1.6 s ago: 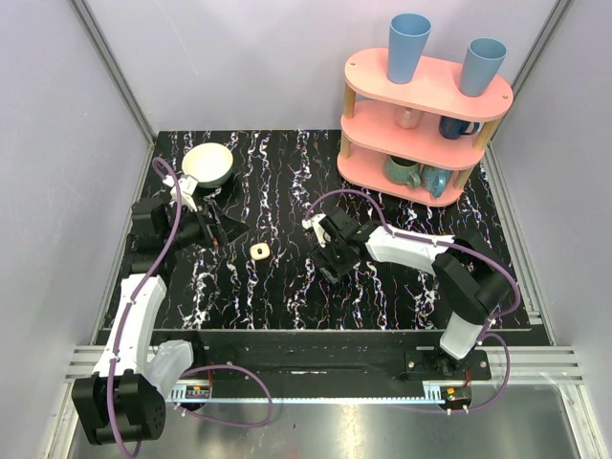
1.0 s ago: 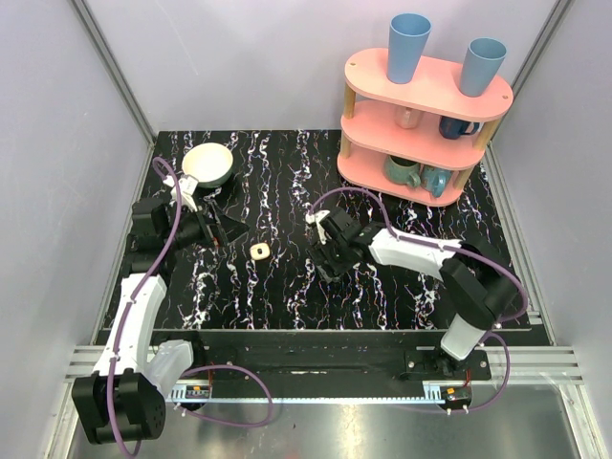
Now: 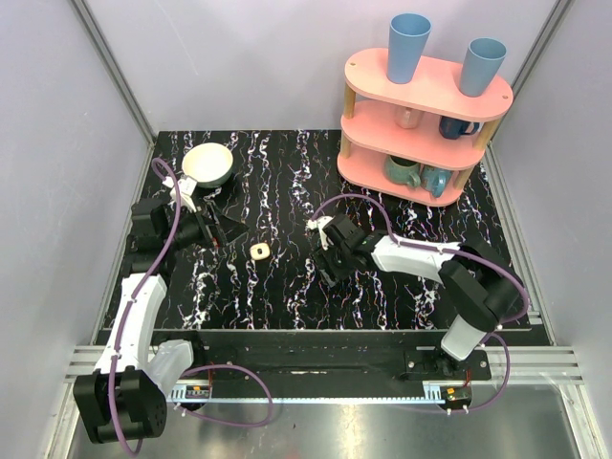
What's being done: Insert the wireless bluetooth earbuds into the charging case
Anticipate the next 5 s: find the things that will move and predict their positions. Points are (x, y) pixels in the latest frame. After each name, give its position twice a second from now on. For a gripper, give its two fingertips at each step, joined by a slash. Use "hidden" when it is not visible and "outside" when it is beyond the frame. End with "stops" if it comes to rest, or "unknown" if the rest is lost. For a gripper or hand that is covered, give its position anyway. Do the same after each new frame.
black charging case: (329, 273) (329, 273) (329, 273) (326, 268) (317, 255) (303, 247) hidden hidden hidden hidden hidden
left gripper: (249, 227)/(243, 232) (249, 227)/(243, 232) (249, 227)/(244, 232) (255, 229)/(249, 235) (270, 238)/(265, 243) (286, 242)/(282, 248) (292, 243)/(287, 249) (297, 244)/(293, 251) stops
right gripper: (318, 267)/(333, 284) (320, 266)/(333, 283) (322, 266)/(334, 282) (320, 262)/(330, 277) (313, 248)/(319, 263) (299, 241)/(304, 254) (297, 242)/(302, 254) stops

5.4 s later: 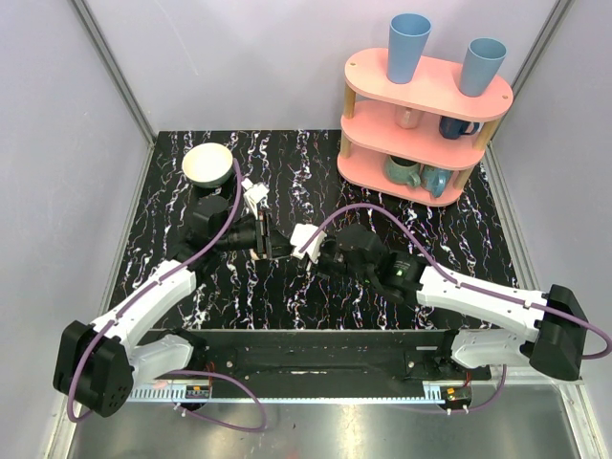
black charging case: hidden hidden (297, 239) (274, 234) stops
left gripper: (299, 246)/(295, 252) (299, 246)/(295, 252) (299, 235)/(292, 244) (281, 230)/(278, 242) (274, 231)/(273, 242) (274, 231)/(273, 243) (274, 229)/(279, 247) (274, 228)/(282, 249) (272, 229)/(280, 248) (273, 228)/(277, 244) (274, 228)/(276, 241)
right gripper: (292, 244)/(296, 256) (292, 244)/(296, 256) (304, 241)/(314, 263) (296, 225)/(302, 233) (274, 227)/(280, 235) (272, 229)/(277, 237) (275, 229)/(281, 237) stops

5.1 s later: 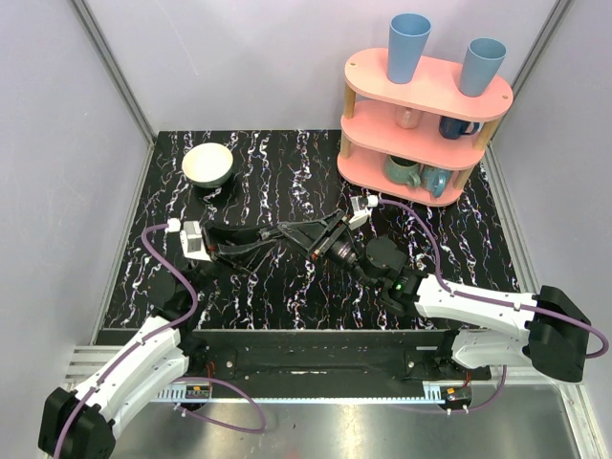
left gripper: (274, 228)/(276, 240) (274, 228)/(276, 240) (275, 228)/(277, 240) (275, 228)/(277, 239) (275, 229)/(276, 241) (275, 231)/(277, 242) (275, 232)/(278, 244) (275, 238)/(279, 250) stops
right gripper: (276, 225)/(282, 233) (276, 225)/(282, 233) (276, 224)/(282, 232) (276, 224)/(282, 232) (282, 226)/(287, 233) (281, 223)/(286, 230) (275, 236)/(279, 242) (273, 233)/(277, 239) (270, 231)/(275, 238) (285, 223)/(290, 230) (355, 223)/(366, 247)

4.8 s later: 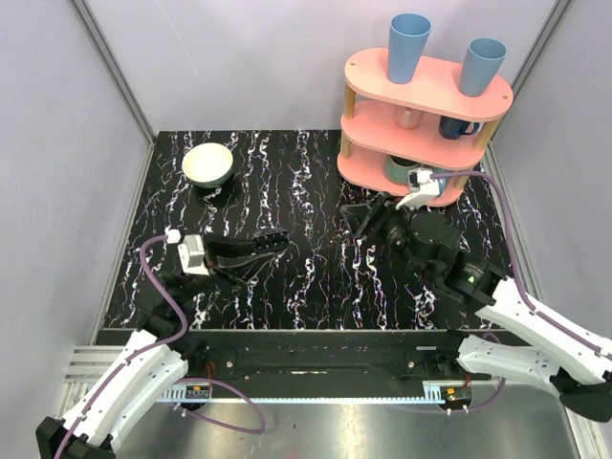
black earbud: (381, 259) (381, 259) (381, 259) (381, 259) (381, 259) (379, 256) (376, 255) (372, 254) (370, 254) (370, 237) (372, 222)
right gripper: (340, 208)/(355, 236) (385, 254)/(390, 269) (386, 258)/(393, 268) (384, 254)/(391, 263) (382, 253)/(387, 261) (377, 252)/(382, 258) (374, 251)/(378, 257) (370, 251)/(374, 256) (368, 251)/(372, 256) (368, 234)/(372, 239) (370, 219)/(373, 224)

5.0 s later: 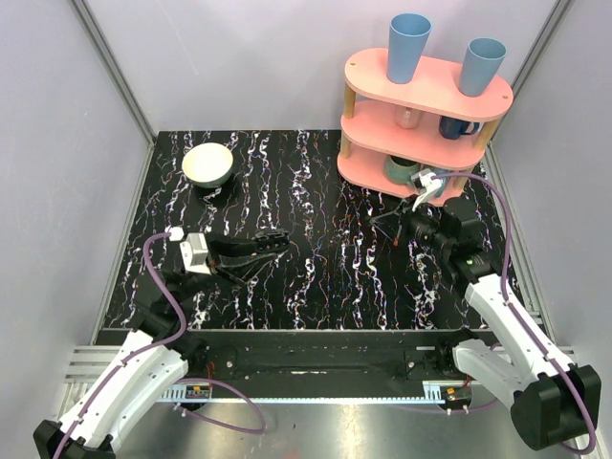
black earbud: (372, 222) (368, 211) (343, 231) (321, 245) (301, 254) (296, 249) (288, 241) (289, 244) stops
right gripper: (370, 219)/(373, 224) (366, 209)/(369, 214) (342, 229)/(344, 234) (319, 242)/(321, 247) (300, 251)/(302, 257) (295, 246)/(297, 252) (288, 239)/(290, 243) (289, 241)/(291, 246) stops

